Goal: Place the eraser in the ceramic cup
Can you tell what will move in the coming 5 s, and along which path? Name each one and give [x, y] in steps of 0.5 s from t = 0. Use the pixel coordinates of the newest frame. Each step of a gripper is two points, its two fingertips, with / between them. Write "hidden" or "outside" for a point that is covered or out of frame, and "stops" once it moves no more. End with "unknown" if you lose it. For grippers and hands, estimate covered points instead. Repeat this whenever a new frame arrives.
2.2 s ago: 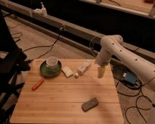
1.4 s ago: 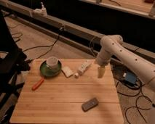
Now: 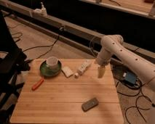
dark gray eraser: [90, 105] [90, 105] [90, 105] [90, 105] [90, 105] [90, 105] [89, 104] [89, 102] [91, 100] [89, 91] [87, 82]
robot's right gripper: [99, 78]/[95, 65] [98, 83]/[93, 69] [97, 92]/[89, 77] [100, 102]/[89, 87] [100, 102]/[89, 88] [98, 108]/[88, 94] [96, 109]/[89, 99] [94, 102]/[93, 99] [94, 98]/[94, 96] [94, 91]/[93, 90] [90, 80]/[90, 79]

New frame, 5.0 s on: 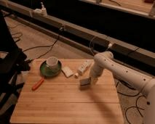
dark gray eraser: [87, 82] [86, 77] [84, 73] [81, 65] [73, 57] [61, 54] [59, 54] [58, 53] [56, 54] [53, 57] [52, 57]
robot's right gripper: [90, 80]/[90, 79] [87, 73]/[87, 71] [87, 73]/[87, 71] [85, 64]/[84, 63] [77, 56]/[77, 55] [65, 53]/[65, 52] [64, 53]/[64, 52] [64, 52]/[63, 51] [61, 54]/[60, 52] [58, 57]/[58, 56] [59, 61]/[55, 54]

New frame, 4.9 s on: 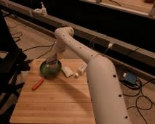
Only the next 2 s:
robot's right gripper: [59, 60]/[56, 54] [59, 63]/[53, 51] [60, 62]/[53, 51] [63, 58]/[58, 46] [65, 57]/[60, 44]

